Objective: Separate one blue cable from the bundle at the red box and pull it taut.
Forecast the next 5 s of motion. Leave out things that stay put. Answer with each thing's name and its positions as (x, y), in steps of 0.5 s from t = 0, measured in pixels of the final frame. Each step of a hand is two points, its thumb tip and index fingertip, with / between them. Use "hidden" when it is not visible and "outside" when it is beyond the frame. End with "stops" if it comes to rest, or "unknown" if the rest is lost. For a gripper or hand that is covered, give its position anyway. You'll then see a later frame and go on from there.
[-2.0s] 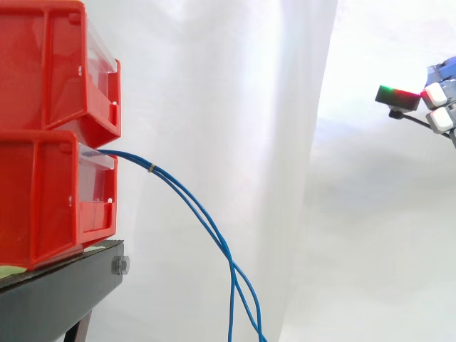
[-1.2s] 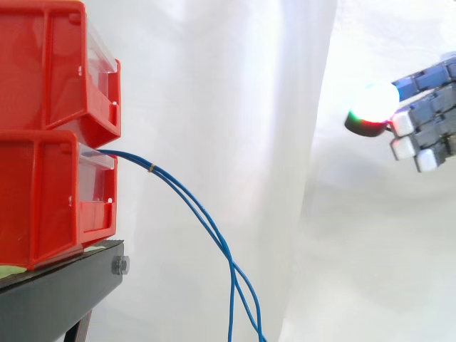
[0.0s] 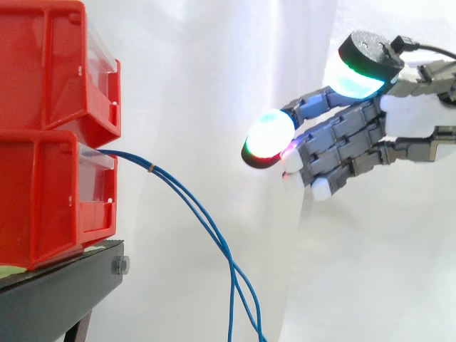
blue cable: (205, 219) (205, 219) (205, 219) (205, 219) (205, 219) (205, 219) (205, 219) (205, 219) (214, 218) (210, 218) (221, 214)
tied pair of blue cables: (202, 217) (202, 217) (202, 217) (202, 217) (202, 217) (202, 217) (202, 217) (202, 217) (208, 214) (204, 215) (215, 209)
five-fingered robot hand: (349, 78)/(267, 137) (319, 112)/(242, 164) (309, 123)/(234, 173) (272, 145)/(201, 205) (262, 147)/(177, 222) (254, 154)/(169, 225) (244, 163)/(164, 227) (234, 173)/(158, 228) (238, 159)/(164, 216) (239, 158)/(168, 214) (229, 147)/(161, 199)

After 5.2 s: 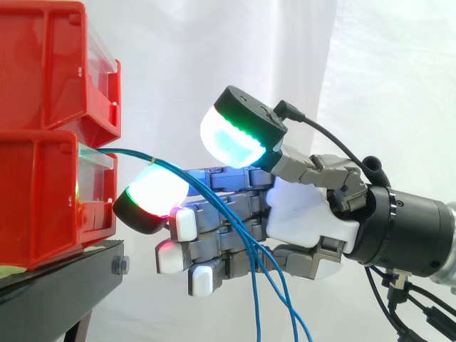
blue cable: (228, 212) (225, 211) (222, 211) (225, 209) (245, 202) (260, 197) (261, 192) (267, 190) (273, 187) (276, 184) (279, 181)
tied pair of blue cables: (221, 206) (218, 207) (216, 208) (219, 205) (237, 196) (253, 190) (249, 184) (249, 181) (247, 182) (234, 193) (221, 204)
five-fingered robot hand: (224, 141)/(157, 191) (229, 143)/(160, 193) (233, 151)/(165, 197) (234, 176)/(178, 204) (237, 165)/(187, 191) (247, 154)/(198, 187) (252, 158)/(211, 181) (263, 165)/(216, 180) (272, 171)/(220, 179) (272, 168)/(222, 177) (272, 166)/(224, 174)

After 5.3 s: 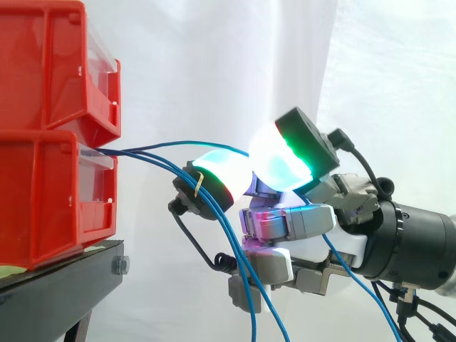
blue cable: (281, 179) (274, 179) (268, 180) (258, 187) (248, 194) (254, 192) (247, 185) (257, 193) (271, 196) (296, 181) (297, 180)
tied pair of blue cables: (214, 210) (215, 210) (213, 210) (213, 211) (213, 211) (212, 211) (212, 211) (212, 211) (212, 212) (210, 214) (204, 217)
five-fingered robot hand: (272, 165)/(225, 173) (254, 134)/(219, 170) (261, 128)/(216, 178) (255, 152)/(218, 190) (249, 176)/(219, 202) (244, 156)/(217, 196) (235, 150)/(212, 185) (258, 169)/(238, 205) (286, 182)/(269, 219) (328, 172)/(311, 208) (350, 173)/(333, 210)

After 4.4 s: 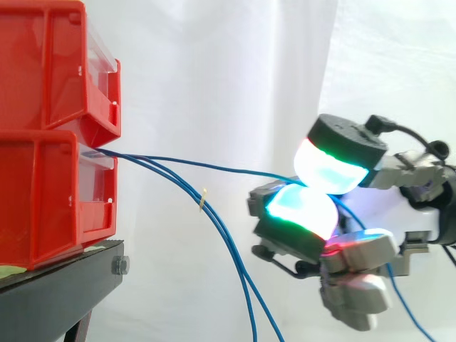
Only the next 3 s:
blue cable: (296, 182) (297, 180) (298, 179) (304, 181) stops
tied pair of blue cables: (211, 214) (205, 216) (200, 219) stops
five-fingered robot hand: (323, 172)/(306, 208) (346, 172)/(329, 210) (363, 174)/(346, 212) stops

